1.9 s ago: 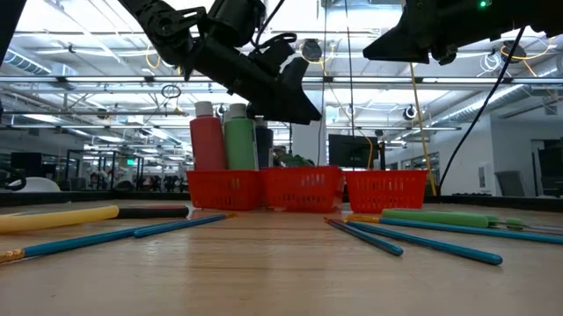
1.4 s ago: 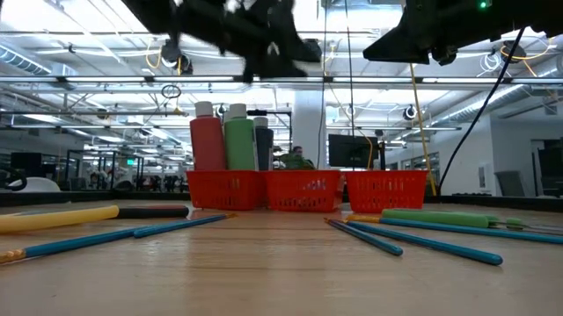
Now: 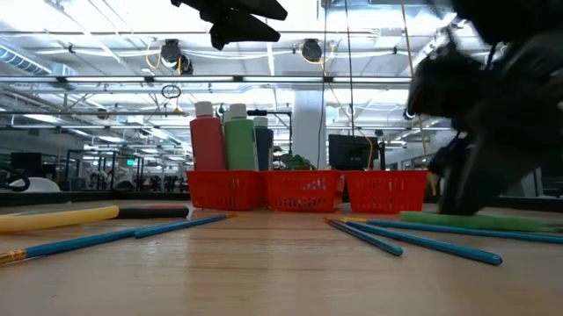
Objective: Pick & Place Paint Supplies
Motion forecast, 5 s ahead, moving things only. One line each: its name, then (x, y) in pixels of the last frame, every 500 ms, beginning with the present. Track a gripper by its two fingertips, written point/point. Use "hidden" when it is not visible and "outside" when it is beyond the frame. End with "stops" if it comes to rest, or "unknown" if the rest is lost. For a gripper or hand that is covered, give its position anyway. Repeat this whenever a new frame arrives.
green-handled scissors: (486, 223) (526, 230) (508, 229) stops
robot's right gripper: (448, 188)/(436, 201) (440, 159)/(421, 167) (469, 200)/(442, 200) outside outside outside outside outside outside outside outside

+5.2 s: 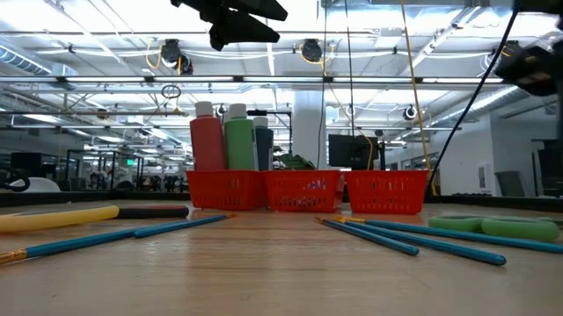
green-handled scissors: (505, 228) (505, 228) (508, 230) (493, 229) (456, 180) (420, 130) (386, 88) (366, 81) (357, 76) (345, 64) hidden
blue paintbrush: (423, 242) (423, 242) (423, 242) (412, 241) stops
blue paintbrush: (454, 234) (454, 234) (454, 234) (425, 239) stops
robot's left gripper: (281, 39)/(288, 18) (281, 39)/(288, 18) (281, 39)/(288, 18) (281, 39)/(288, 18) (281, 39)/(288, 18) (285, 49)/(295, 24) (329, 52)/(338, 19) (326, 59)/(336, 32) (325, 57)/(326, 54) (325, 15)/(327, 11) outside
robot's right gripper: (550, 130)/(550, 130) (415, 148)/(397, 150) (442, 220)/(419, 214) (415, 205)/(412, 204) (383, 122)/(382, 122) (369, 45)/(368, 45) (341, 49)/(341, 48) (329, 36)/(329, 35) (349, 28)/(352, 25) outside/(370, 7) (389, 6)/(387, 23)

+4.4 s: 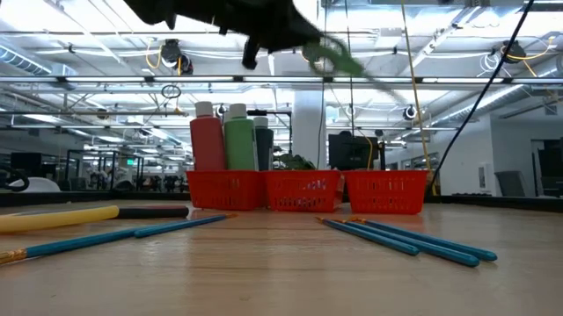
green-handled scissors: (345, 64) hidden hidden hidden hidden hidden hidden hidden hidden (336, 4) (335, 8)
robot's left gripper: (322, 32)/(324, 30) outside outside outside outside outside outside outside outside (330, 16)/outside (328, 40)/(329, 37)
robot's right gripper: outside (386, 12)/(386, 29) outside outside outside outside outside outside outside outside outside

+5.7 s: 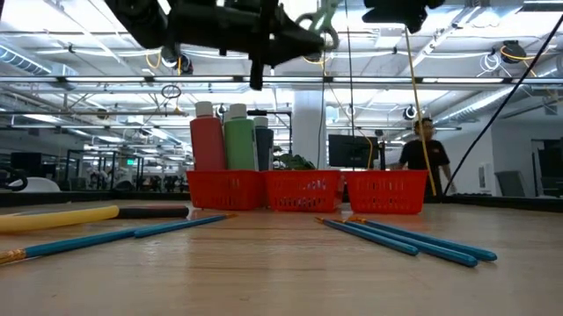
green-handled scissors: (324, 17) (329, 9) (333, 3) (333, 5) (334, 7) (326, 46) (318, 85) (318, 127) (312, 150) (311, 160) (310, 175)
robot's left gripper: (323, 45)/(324, 42) (326, 37)/(327, 34) (329, 30)/(330, 27) (329, 37)/(329, 34) (328, 37)/(329, 34) (305, 32)/(316, 4) (265, 18)/outside (260, 29)/outside stops
robot's right gripper: (364, 6)/(363, 21) outside outside outside outside outside (348, 52)/(348, 52) (340, 99)/(340, 99) (329, 112)/(329, 112) (328, 119)/(329, 122) (328, 126)/(331, 131)

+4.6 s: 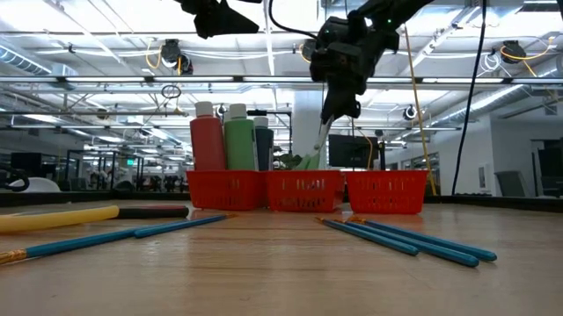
green-handled scissors: (311, 162) (310, 178) stops
robot's right gripper: (326, 117)/(327, 122) (329, 122)/(334, 126) (376, 13)/(372, 28) outside outside outside outside outside outside (424, 68)/(424, 68) (409, 65)/(406, 69)

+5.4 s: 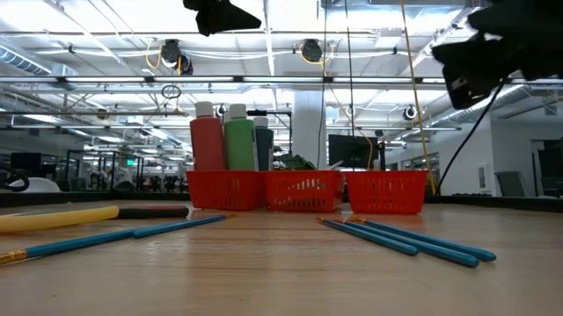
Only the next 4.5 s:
robot's right gripper: (459, 15)/(430, 44) outside/(460, 12) outside outside outside (417, 17)/(417, 17) (375, 76)/(375, 77) (363, 95)/(363, 95) (334, 98)/(335, 101) (298, 136)/(307, 147)

